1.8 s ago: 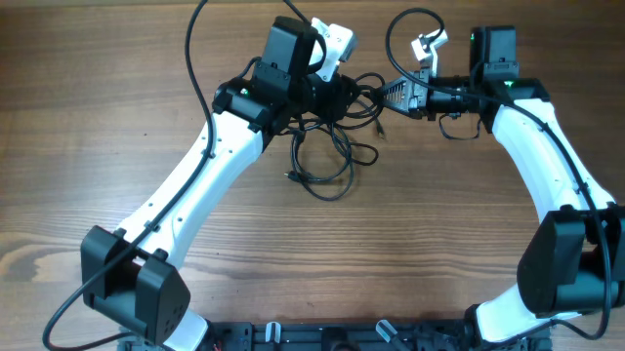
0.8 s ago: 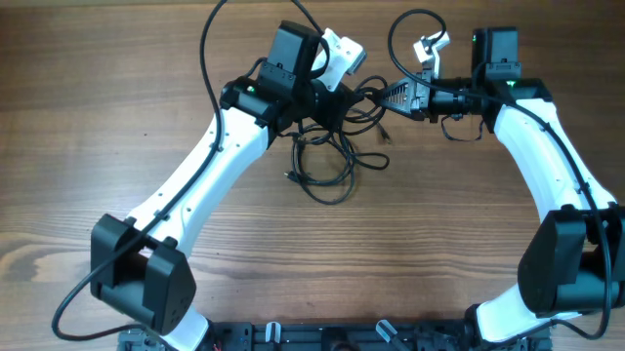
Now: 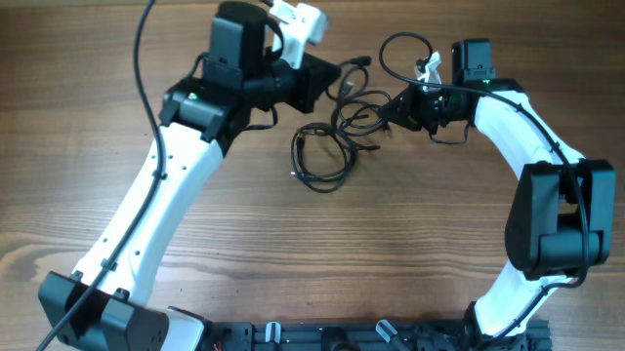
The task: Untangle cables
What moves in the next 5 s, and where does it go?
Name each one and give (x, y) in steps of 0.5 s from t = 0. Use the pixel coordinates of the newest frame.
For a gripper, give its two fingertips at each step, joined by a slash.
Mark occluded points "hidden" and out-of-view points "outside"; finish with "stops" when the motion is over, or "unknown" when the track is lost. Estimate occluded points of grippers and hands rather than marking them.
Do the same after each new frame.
thick black cable: (333, 137) (291, 98) (256, 94) (269, 94) (271, 95) (280, 96) (312, 96) (344, 96) (349, 83) (354, 70) (359, 57)
thin black cable: (352, 127) (352, 123) (353, 137) (350, 142) (346, 146) (345, 150) (353, 157) (361, 164) (375, 156) (389, 149) (402, 141)
short black USB cable: (342, 137) (342, 129) (344, 140) (338, 144) (336, 146) (335, 148) (343, 154) (350, 160) (364, 150) (378, 139) (393, 129)
robot's left gripper: (335, 69)/(335, 69) outside outside outside outside (167, 73)/(190, 27) (220, 97)/(255, 78) (270, 129)/(304, 127) (295, 130)/(328, 132) (347, 127)/(379, 135) (333, 143)/(361, 147)
robot's right gripper: (380, 113)/(381, 114) (390, 125)/(390, 126) (387, 134)/(406, 143) (303, 113)/(330, 94) (276, 110)/(284, 96) (326, 94)/(326, 94) (360, 35)/(361, 35) (375, 22)/(375, 22) outside outside outside

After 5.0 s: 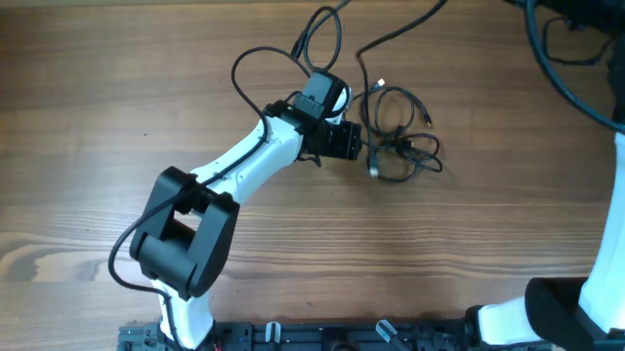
thick black cable: (359, 57) (582, 86) (591, 118) (595, 131) stops
thin black cable: (402, 141) (402, 141) (402, 141) (402, 141) (402, 141) (402, 141) (378, 116) (347, 85) (324, 73) (305, 74) (297, 81)
short black USB cable: (393, 129) (391, 129) (390, 129) (390, 129) (390, 129) (391, 129) (362, 100) (327, 63) (304, 49) (289, 51) (274, 53)
robot's left gripper: (333, 143)/(361, 147) (320, 111)/(356, 118) (315, 116)/(352, 123) (313, 116)/(354, 124) (335, 117)/(369, 118) (348, 129)/(370, 126) (343, 108)/(343, 108) (323, 20)/(323, 20) (262, 6)/(263, 6) (262, 8)/(262, 8) (250, 19)/(250, 19)
robot's right gripper: outside outside outside outside (583, 11)/(616, 49) (569, 17)/(604, 53) (540, 19)/(576, 48) (445, 27)/(483, 37) (412, 26)/(444, 38) (330, 51)/(366, 61) (320, 65)/(322, 65)

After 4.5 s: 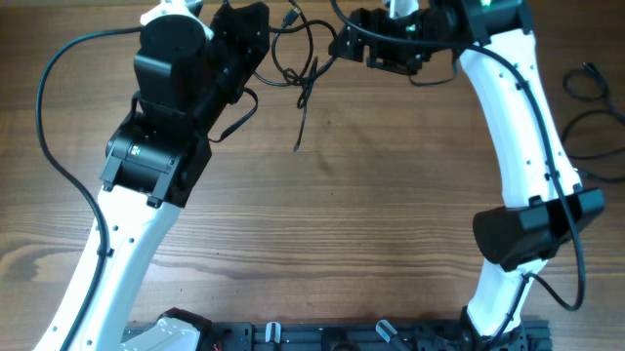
thin black cable: (305, 74) (297, 81) (312, 112) (356, 90) (529, 86) (557, 83) (582, 108) (589, 116) stops
short black USB cable: (289, 51) (274, 53) (269, 86) (239, 80) (136, 102) (146, 119) (264, 100) (306, 116) (320, 146) (323, 149) (323, 152)
robot's left gripper: (262, 8)/(262, 8) (250, 19)/(250, 19) (205, 61)/(205, 61) (140, 83)/(140, 83) (53, 113)/(53, 112) (101, 100)/(101, 100) (232, 70)/(232, 70) (268, 70)/(268, 70) (287, 116)/(331, 100) (180, 111)/(218, 77) (115, 129)/(144, 86)
robot's right gripper: (330, 51)/(366, 61) (320, 65)/(322, 65) (342, 87)/(343, 87) (409, 76)/(409, 76) (533, 71)/(534, 72) (562, 30)/(562, 31) outside (622, 13)/outside (453, 30)/(489, 47) (347, 53)/(390, 55) (275, 128)/(298, 116)

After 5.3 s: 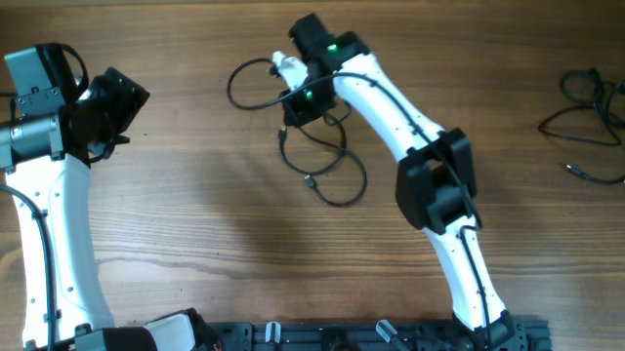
short black USB cable: (323, 154) (471, 107) (586, 106) (589, 72) (587, 81) stops
robot's right gripper: (285, 123)/(285, 122) (553, 12)/(553, 12) outside outside outside (575, 76)/outside (574, 77)/outside (465, 106)/(536, 77) (426, 188)/(482, 164) (418, 196)/(469, 174) (418, 196)/(469, 174)

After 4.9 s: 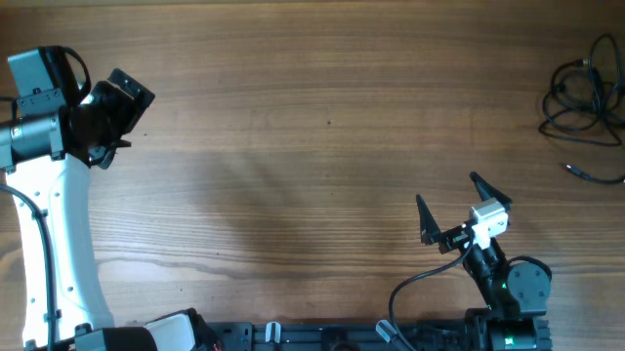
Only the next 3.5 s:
robot's left gripper: (117, 137)/(148, 93) (106, 134)/(138, 89) (113, 147)/(169, 134) (151, 178)/(201, 172) (157, 191)/(205, 181) stops

